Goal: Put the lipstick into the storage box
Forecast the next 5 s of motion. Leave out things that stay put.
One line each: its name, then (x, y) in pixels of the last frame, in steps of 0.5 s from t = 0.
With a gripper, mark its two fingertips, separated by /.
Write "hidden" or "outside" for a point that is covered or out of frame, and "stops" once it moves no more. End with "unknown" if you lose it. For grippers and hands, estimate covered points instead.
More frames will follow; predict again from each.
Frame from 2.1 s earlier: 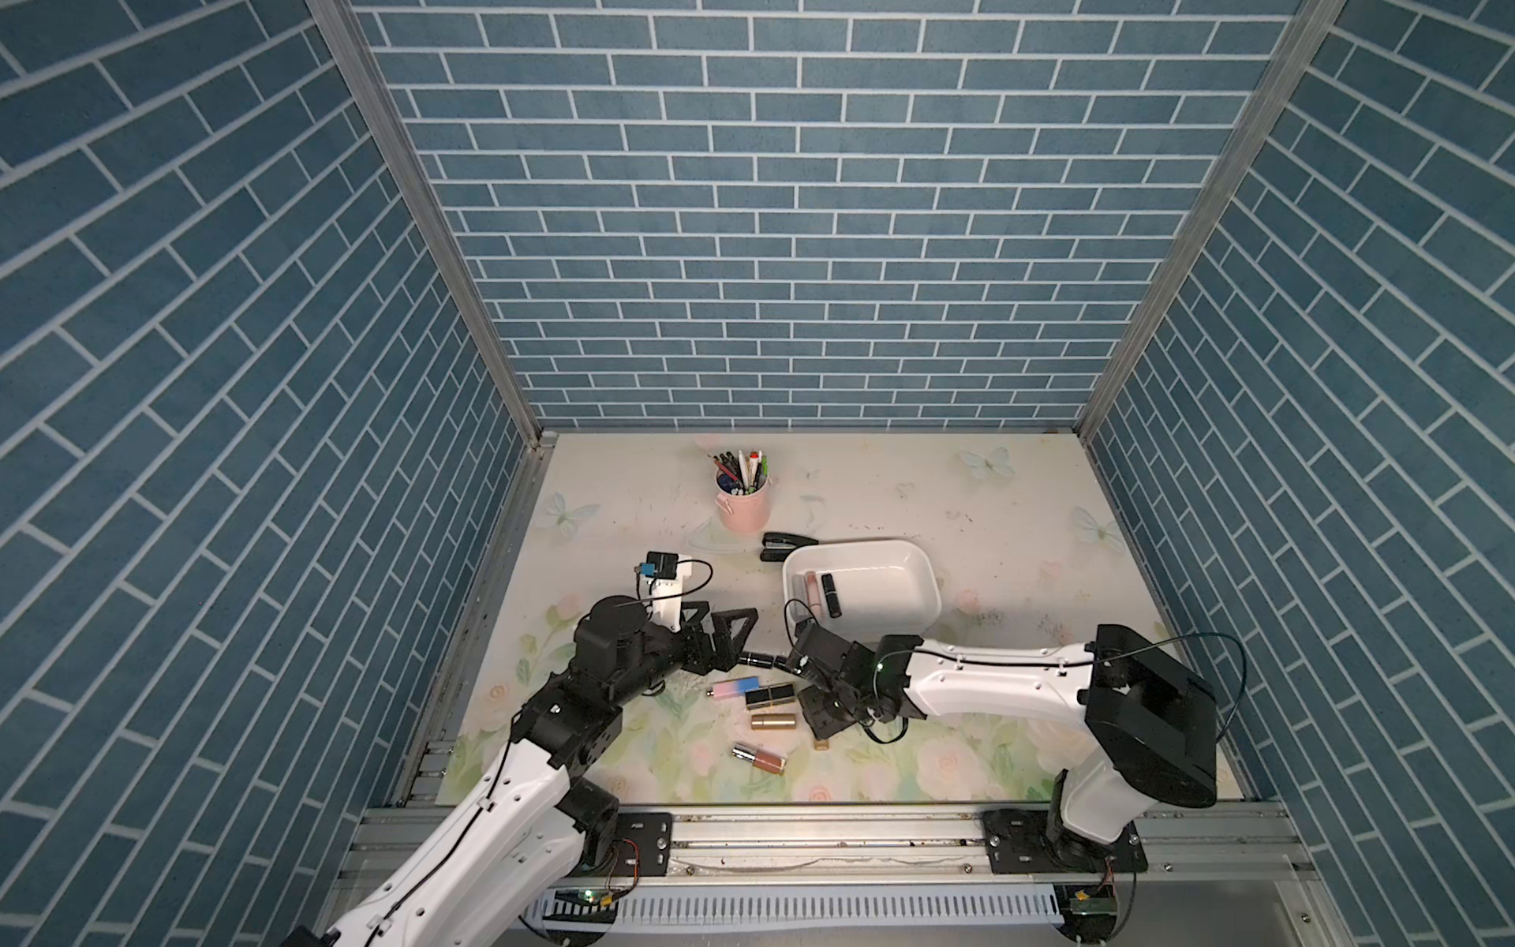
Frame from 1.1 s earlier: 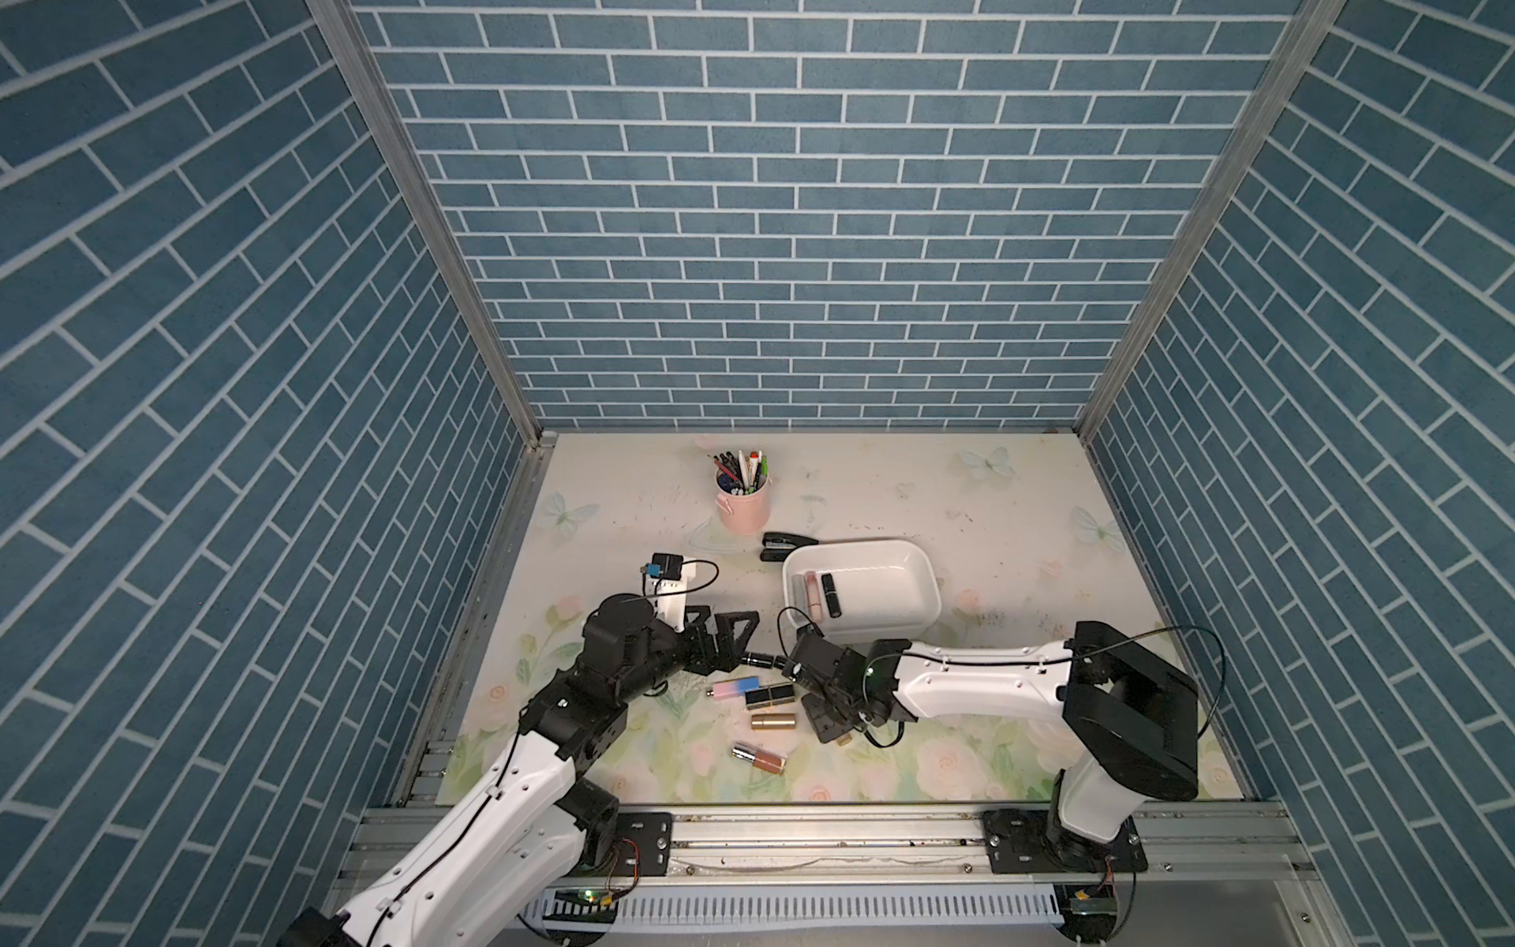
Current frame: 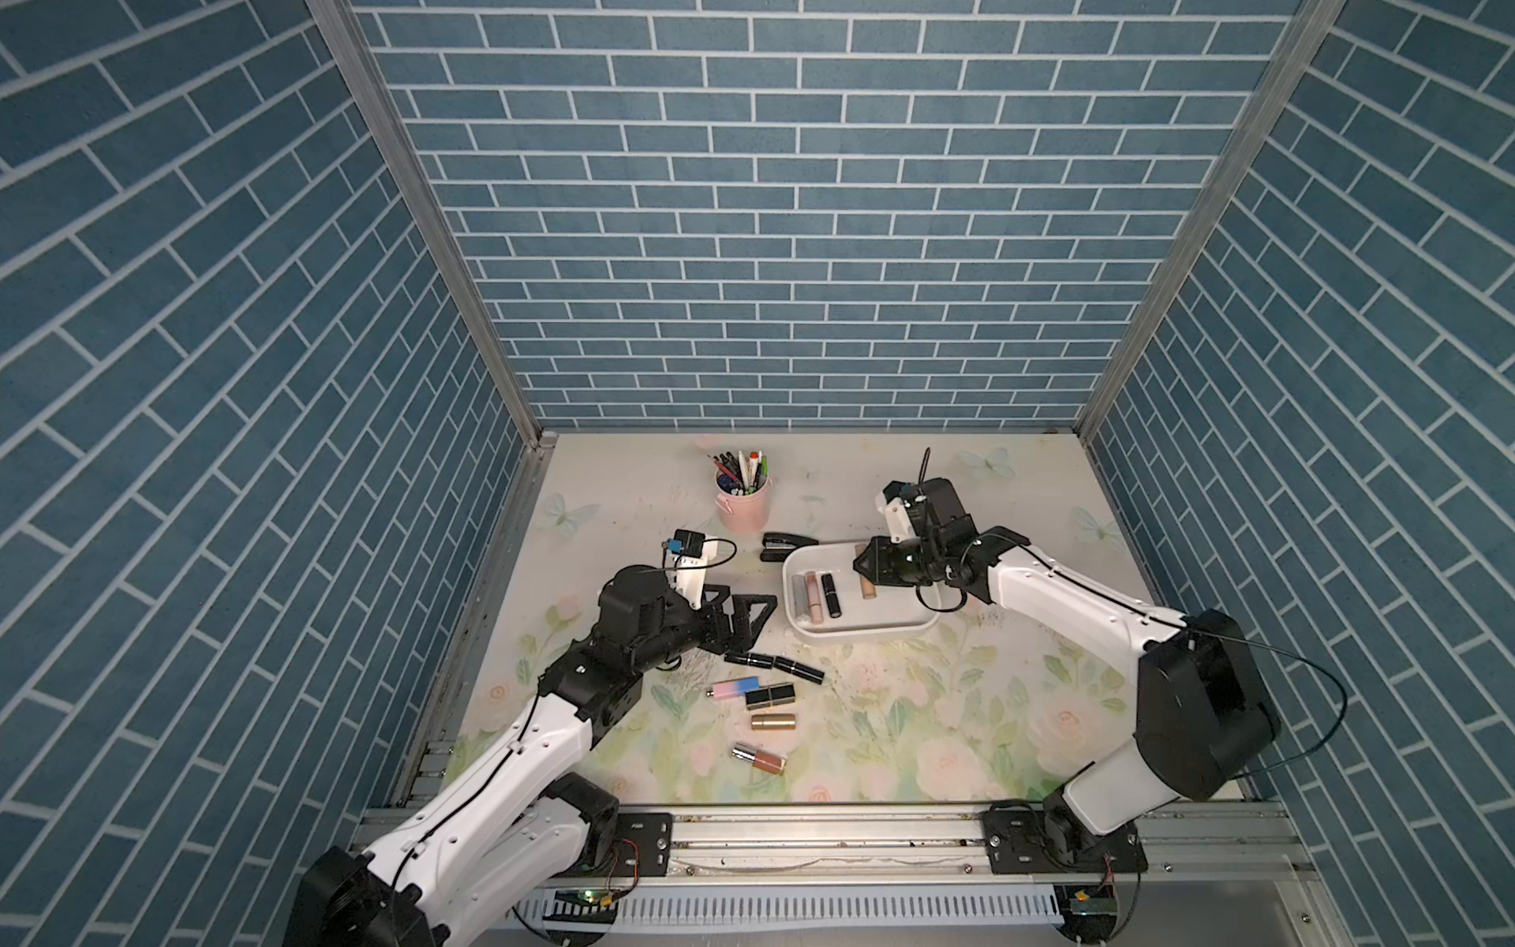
beige lipstick: (866, 578) (852, 592) (847, 590) (845, 590) (845, 590) (841, 590) (838, 590) hidden (836, 587) stops
robot's left gripper: (730, 590)/(775, 601) (735, 592)/(781, 602) (739, 594)/(785, 604) (740, 597)/(786, 608) (741, 598)/(786, 609) (742, 594)/(787, 606) (734, 588)/(781, 596) (698, 612)/(748, 609) (688, 624)/(737, 616) stops
robot's right gripper: (855, 565)/(865, 566) (844, 582)/(854, 583) (837, 578)/(847, 579) (835, 579)/(845, 580) (835, 581)/(847, 582) (835, 579)/(849, 580) (810, 563)/(826, 558) (799, 647)/(817, 631) (805, 676)/(823, 658) stops

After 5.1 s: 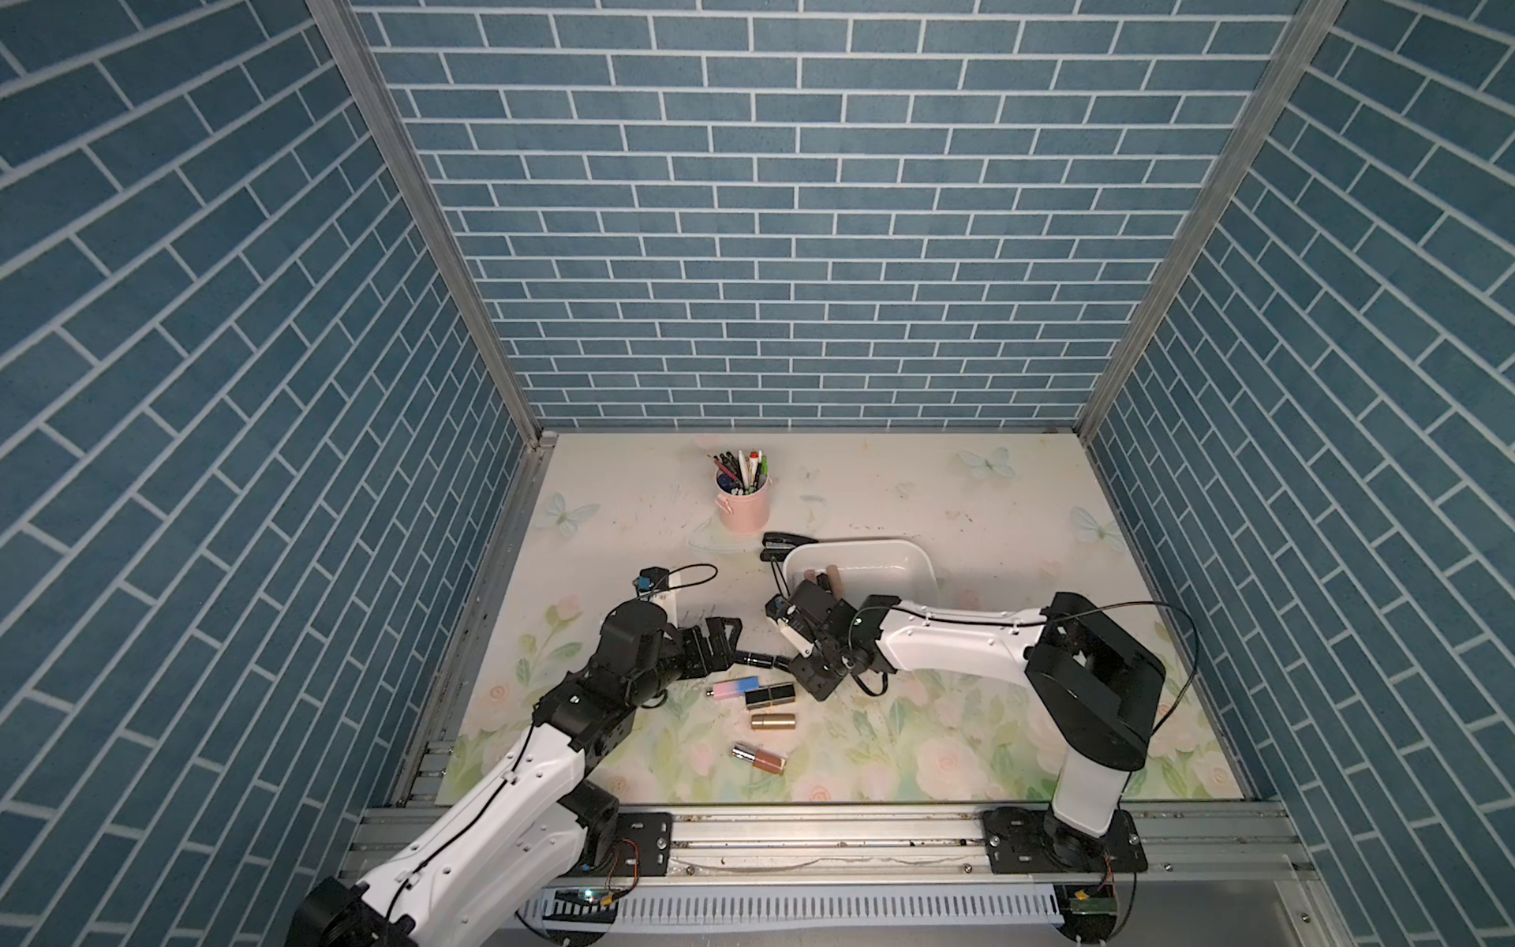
black lipstick: (800, 670) (801, 668) (802, 666) (815, 629) (831, 584) (859, 563) (869, 573) (857, 578) stops
robot's left gripper: (690, 632)/(740, 624) (689, 632)/(740, 625) (691, 629)/(742, 622) (697, 622)/(746, 617) (712, 604)/(757, 609) (738, 598)/(780, 607) (753, 590)/(796, 599) (760, 587)/(803, 596) (766, 584)/(809, 593) (760, 577)/(805, 587) (721, 585)/(772, 588)
robot's right gripper: (800, 681)/(817, 661) (800, 677)/(812, 662) (808, 676)/(816, 666) (803, 665)/(811, 655) (799, 602)/(809, 596) (854, 577)/(866, 575) (864, 582)/(875, 582) (853, 585)/(863, 586) (846, 583)/(859, 584) (846, 571)/(862, 571) (799, 593)/(815, 587)

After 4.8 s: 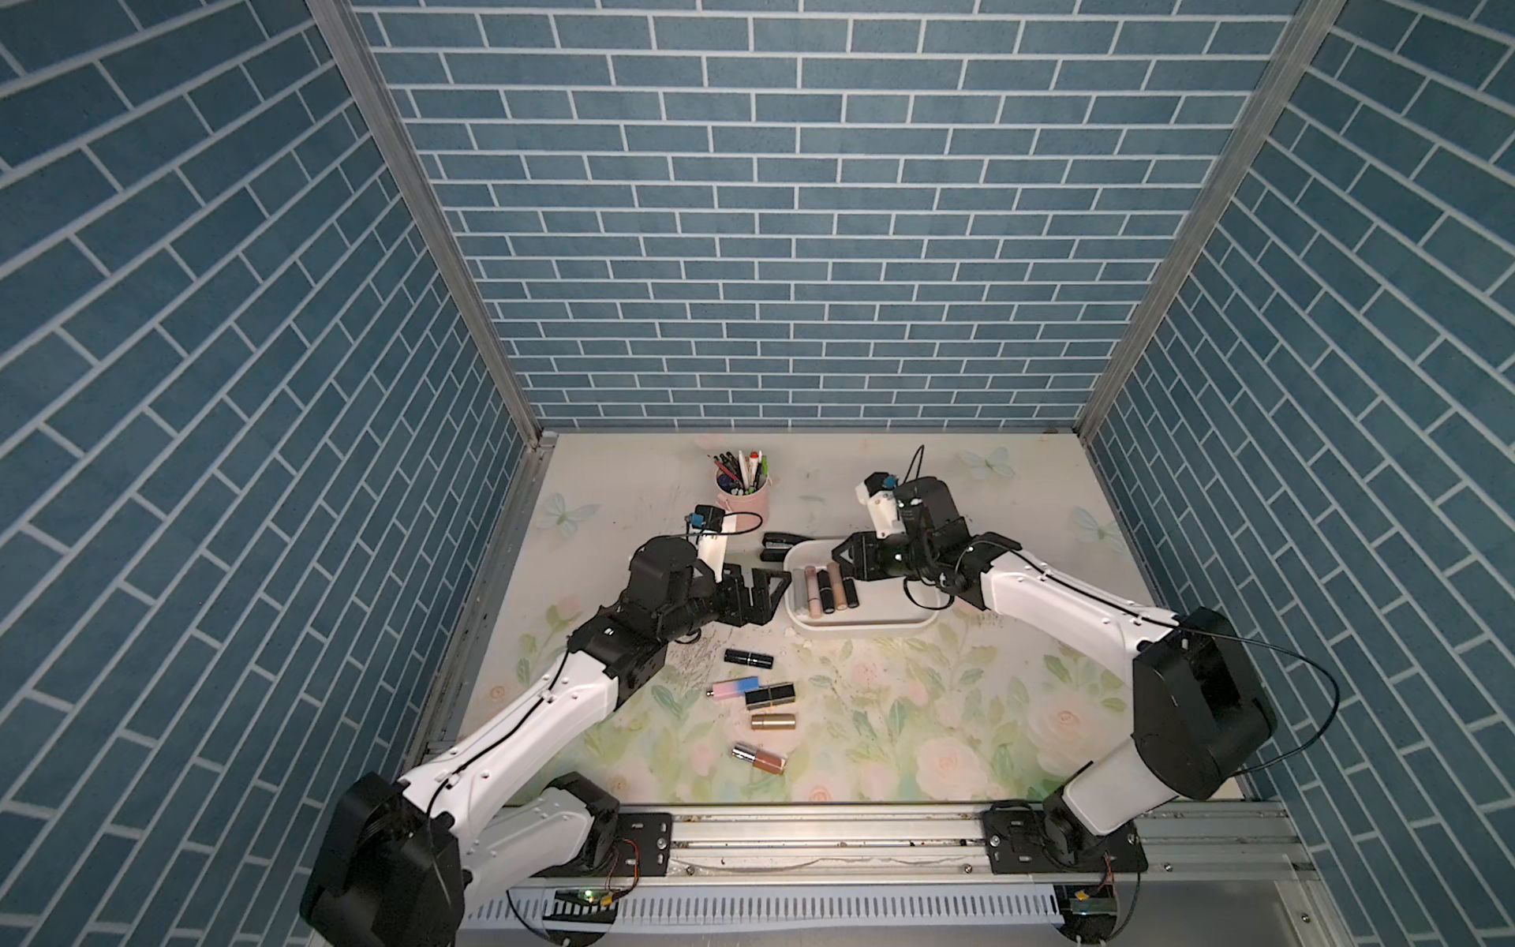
robot's left gripper: (741, 569)/(789, 577) (685, 587)/(739, 583) (664, 610)/(717, 600) (659, 614)/(712, 602) (646, 616)/(700, 601) stops
robot's right gripper: (832, 555)/(849, 553) (771, 628)/(787, 618) (758, 661)/(773, 644) (760, 658)/(774, 639) (756, 661)/(770, 641) (753, 663)/(767, 643) (756, 670)/(770, 649) (755, 670)/(770, 646) (744, 663)/(760, 638) (744, 656)/(761, 631) (767, 656)/(785, 631)

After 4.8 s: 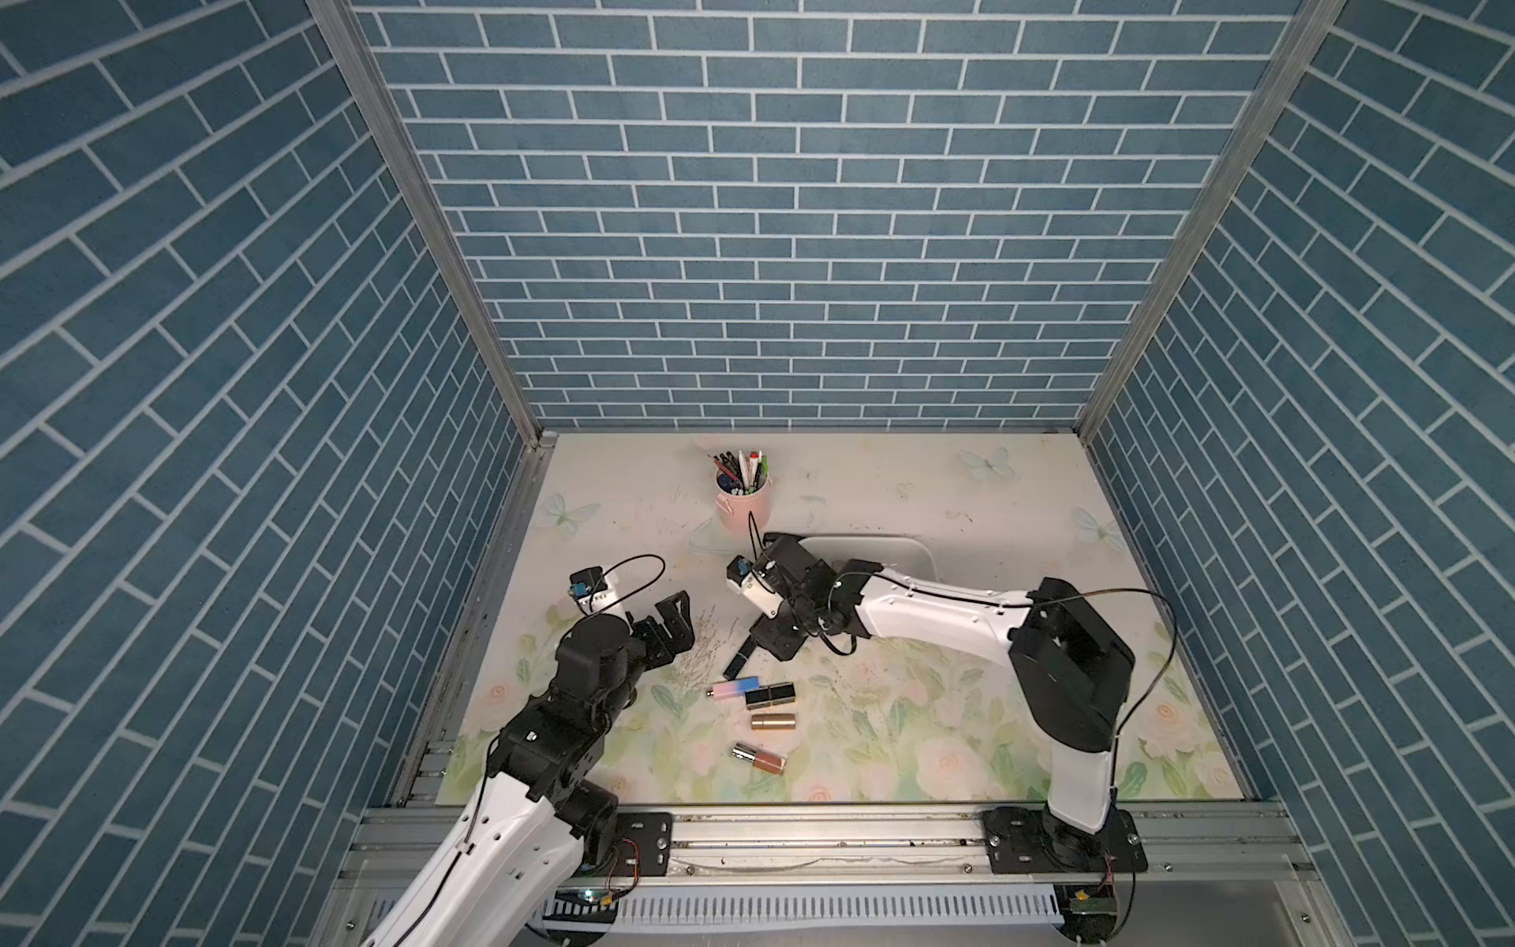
black lipstick: (739, 658) (739, 658) (739, 658) (739, 658) (736, 655) (734, 652) (734, 651) (732, 644) (736, 615) (740, 578) (741, 562)
black lipstick with gold band: (769, 696) (769, 696) (769, 696) (765, 694) (760, 689) (756, 685) (754, 683) (750, 676) (751, 672) (773, 634) (804, 602)
pink and blue lipstick: (734, 687) (734, 687) (734, 687) (734, 687) (732, 681) (730, 676) (728, 675) (724, 665) (725, 654) stops
robot's right gripper: (755, 643)/(773, 619) (777, 698)/(793, 671) (778, 711)/(792, 683) (770, 704)/(785, 676) (762, 698)/(775, 673) (764, 694)/(780, 664) (752, 696)/(764, 660) (751, 690)/(760, 663) (756, 682)/(761, 667) (767, 668)/(773, 653) (846, 578)/(858, 572)

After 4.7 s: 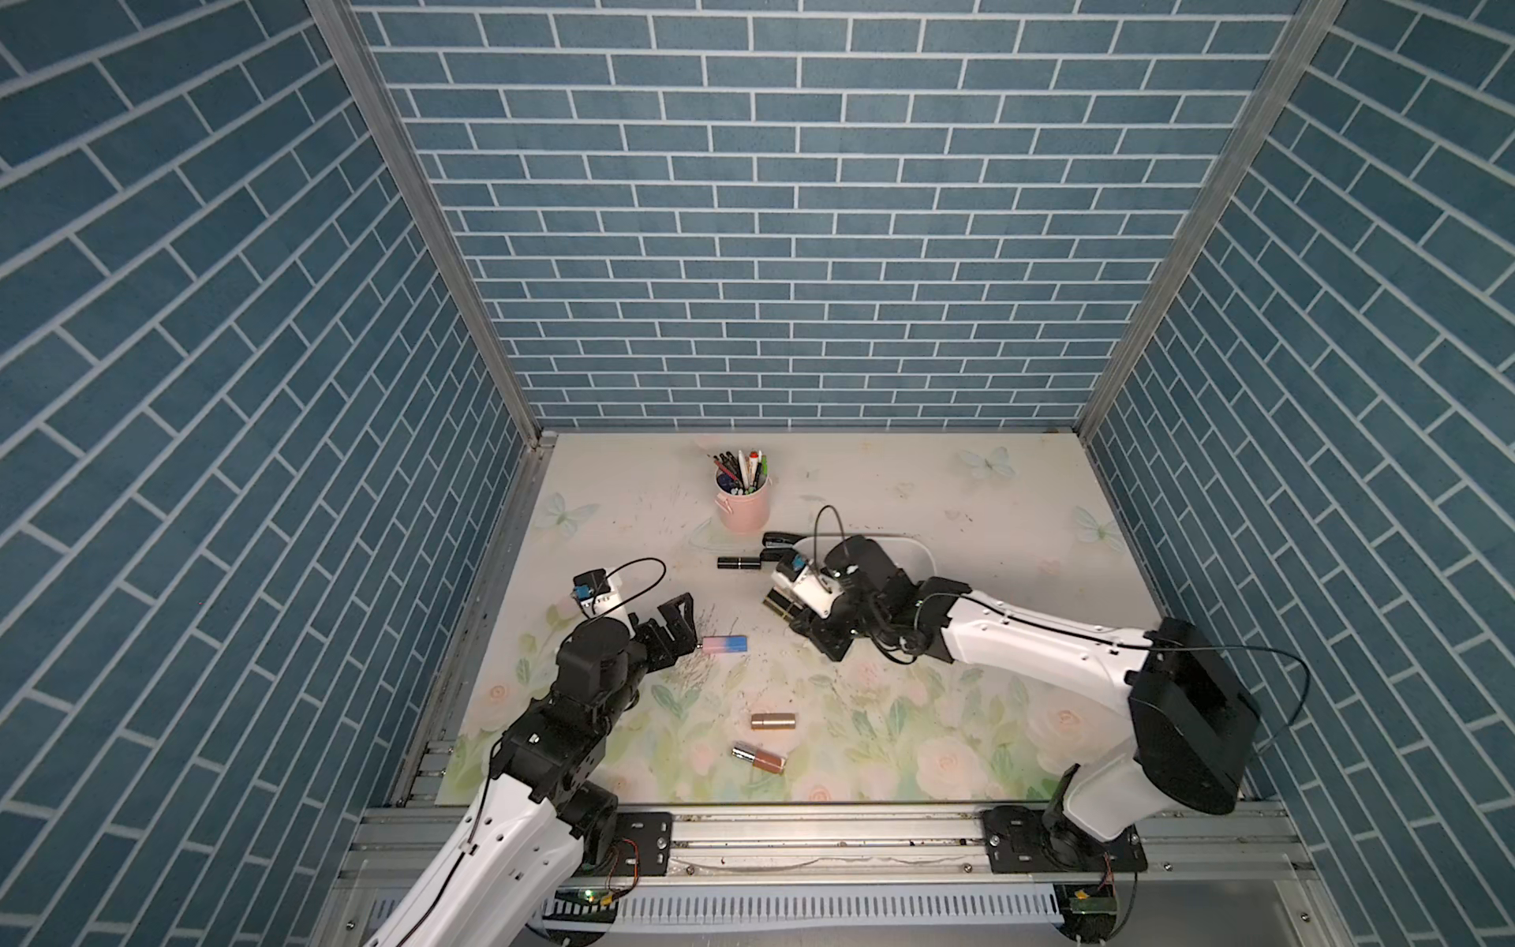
black lipstick: (741, 563) (741, 561) (741, 558) (741, 556) (741, 556) (741, 556) (741, 556) (741, 556) (754, 549) (785, 530) (817, 511)
black lipstick with gold band: (786, 608) (816, 598) (847, 588) (870, 581) stops
robot's left gripper: (637, 617)/(690, 599) (647, 613)/(700, 596) (649, 610)/(703, 594) (663, 615)/(716, 601) (666, 610)/(719, 596) (632, 588)/(684, 562) (614, 598)/(665, 567) (612, 601)/(665, 571) (611, 601)/(665, 571) (611, 599)/(665, 572) (644, 592)/(698, 577)
robot's right gripper: (794, 626)/(802, 613) (857, 572)/(870, 568) (873, 586)/(887, 585) (864, 591)/(881, 590) (847, 566)/(870, 562) (728, 543)/(750, 529) (724, 548)/(745, 534) (726, 560)/(745, 546) (731, 557)/(739, 551) (725, 560)/(734, 554) (805, 514)/(816, 511)

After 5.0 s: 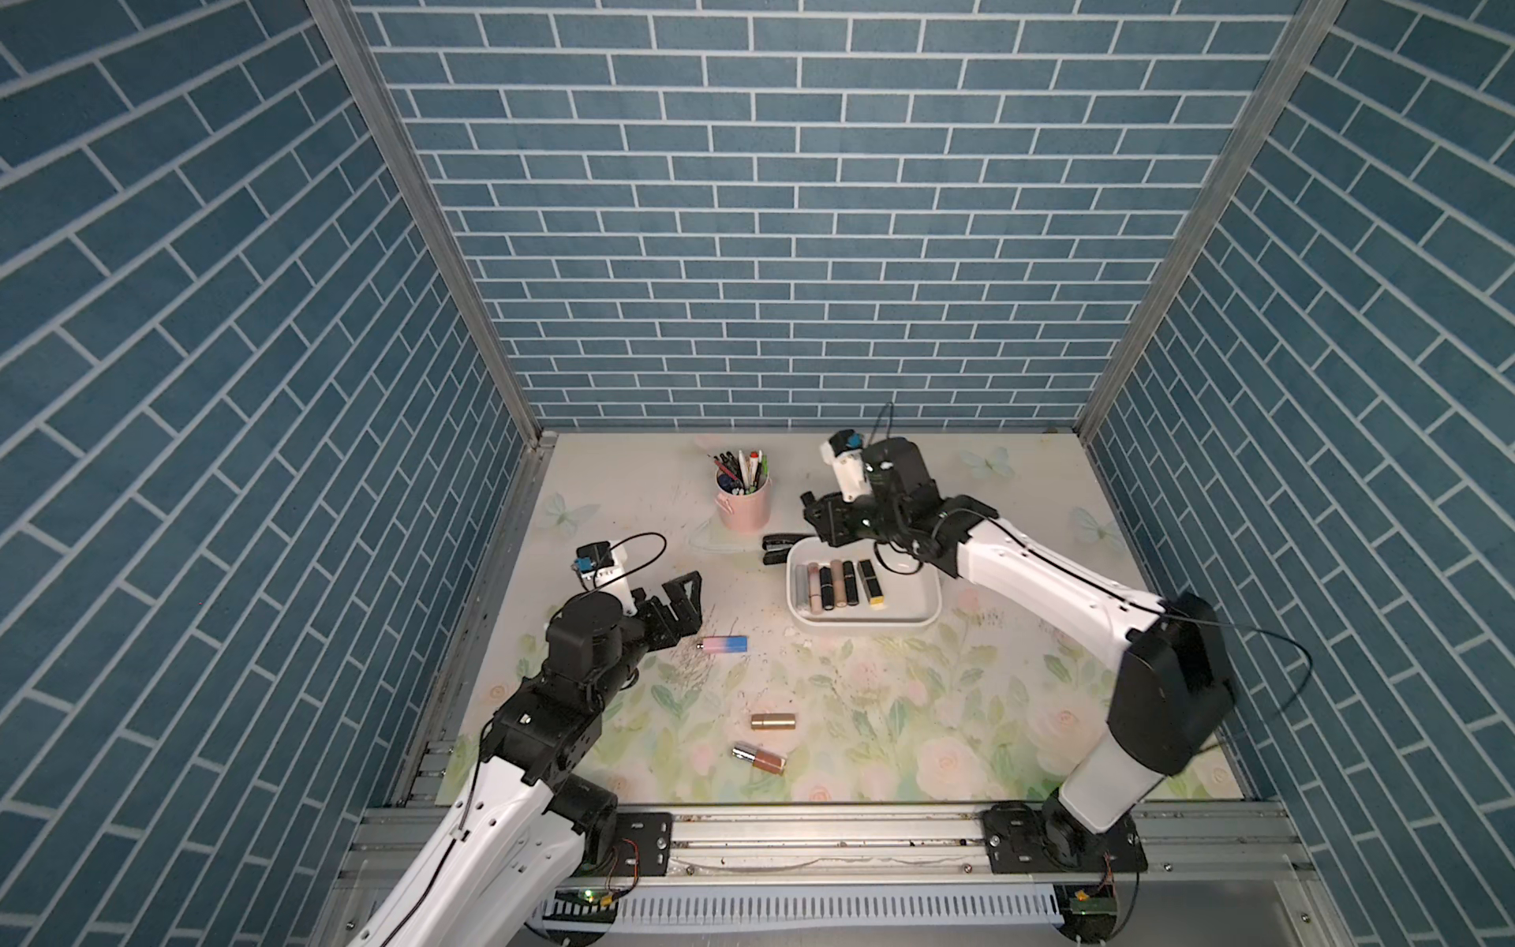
black lipstick: (817, 511) (845, 539) (873, 566) (887, 586) hidden hidden hidden (909, 584) stops
robot's left gripper: (644, 592)/(699, 577) (699, 594)/(748, 587) (703, 601)/(752, 595) (701, 603)/(751, 597) (697, 602)/(748, 596) (678, 597)/(731, 589) (654, 597)/(709, 590) (637, 596)/(694, 587) stops
robot's right gripper: (806, 514)/(816, 511) (879, 565)/(890, 565) (884, 581)/(895, 581) (875, 582)/(890, 582) (829, 557)/(850, 548) (795, 612)/(815, 592) (781, 682)/(789, 651) (781, 719)/(784, 684) (775, 731)/(776, 695) (778, 733)/(779, 702) (774, 714)/(775, 699)

